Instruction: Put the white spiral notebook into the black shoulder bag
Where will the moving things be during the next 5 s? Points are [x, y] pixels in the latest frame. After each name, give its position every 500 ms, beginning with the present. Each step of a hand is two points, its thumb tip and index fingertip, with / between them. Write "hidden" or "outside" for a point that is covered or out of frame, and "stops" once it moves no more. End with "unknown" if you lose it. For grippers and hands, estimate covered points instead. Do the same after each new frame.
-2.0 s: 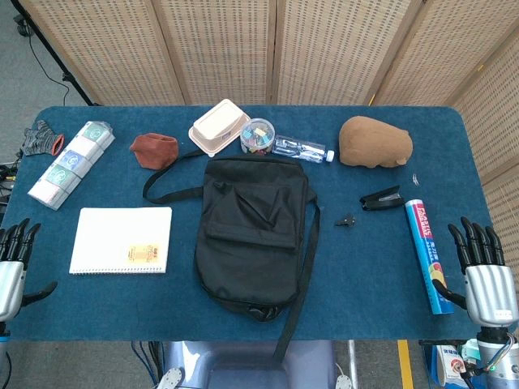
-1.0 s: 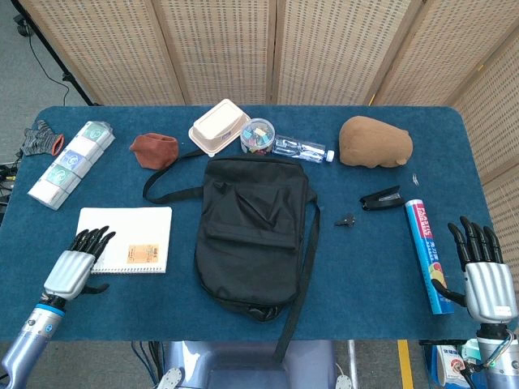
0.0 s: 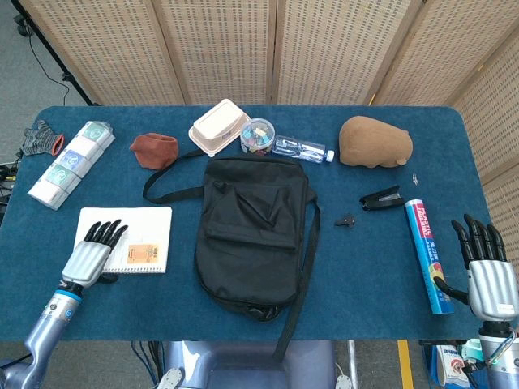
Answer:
white spiral notebook: [122, 241] [122, 239] [119, 221] [122, 215] [119, 209] [111, 203] [103, 189] [96, 183] [92, 183] [91, 183] [87, 184]
left robot hand: [118, 276]/[127, 226] [118, 273]/[126, 223] [109, 247]/[122, 216] [113, 238]/[125, 209] [110, 225]/[121, 204] [102, 212]/[112, 197] [94, 200]/[106, 182] [85, 196]/[96, 176] [82, 197]/[92, 177] [80, 197]/[91, 177] [76, 199]/[87, 178]
right robot hand: [435, 278]/[453, 221] [434, 277]/[453, 220] [433, 277]/[452, 221] [432, 279]/[451, 221] [427, 282]/[441, 223] [400, 288]/[402, 228] [351, 290]/[338, 232] [303, 308]/[276, 261] [271, 310]/[243, 276] [261, 301]/[235, 269] [261, 294]/[245, 270]

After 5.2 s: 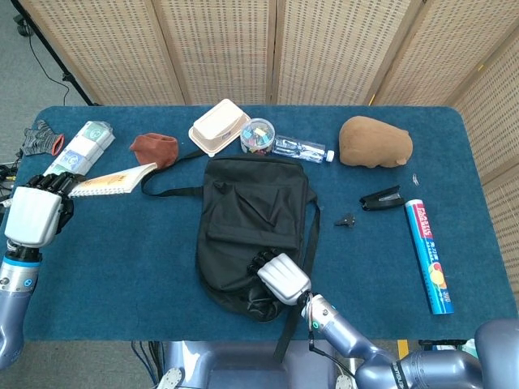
white spiral notebook: [86, 185] [97, 193] [110, 219] [144, 261] [191, 308] [228, 322] [251, 311] [258, 300] [259, 281] [258, 259] [249, 230]
black shoulder bag: [253, 237] [254, 241] [256, 242] [257, 242] [257, 241] [258, 241] [259, 241] [259, 241] [258, 240] [257, 237] [253, 224]
left robot hand: [75, 199]/[85, 178] [79, 211]/[92, 186] [84, 237]/[99, 210] [114, 263]/[132, 252] [161, 285]/[182, 301] [195, 296]/[221, 317] [228, 290]/[252, 307] [236, 283]/[258, 296] [235, 269]/[256, 277] [232, 252]/[251, 256] [223, 228]/[240, 229]
right robot hand: [261, 292]/[249, 270] [268, 277]/[257, 258] [283, 258]/[273, 241] [293, 247]/[281, 231] [297, 241]/[283, 227] [302, 236]/[289, 221] [304, 236]/[290, 222] [299, 238]/[284, 223] [297, 239]/[282, 224] stops

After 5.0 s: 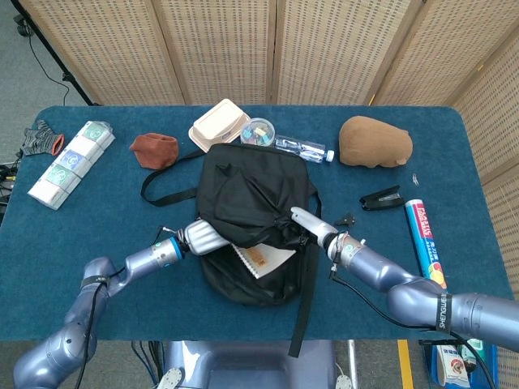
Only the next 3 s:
white spiral notebook: [250, 231] [241, 233] [239, 241] [241, 244] [241, 244] hidden hidden
black shoulder bag: [254, 224] [248, 223] [246, 226] stops
left robot hand: [224, 229]/[241, 230] [215, 231]/[233, 225] [205, 247]/[227, 230] [188, 262]/[210, 233] [161, 251]/[169, 215] [125, 239]/[119, 196] [101, 229]/[83, 180]
right robot hand: [296, 238]/[280, 223] [297, 237]/[281, 222] [299, 236]/[284, 220] [300, 238]/[287, 221] [296, 260]/[281, 230] [300, 298]/[282, 244] [325, 311]/[306, 247]

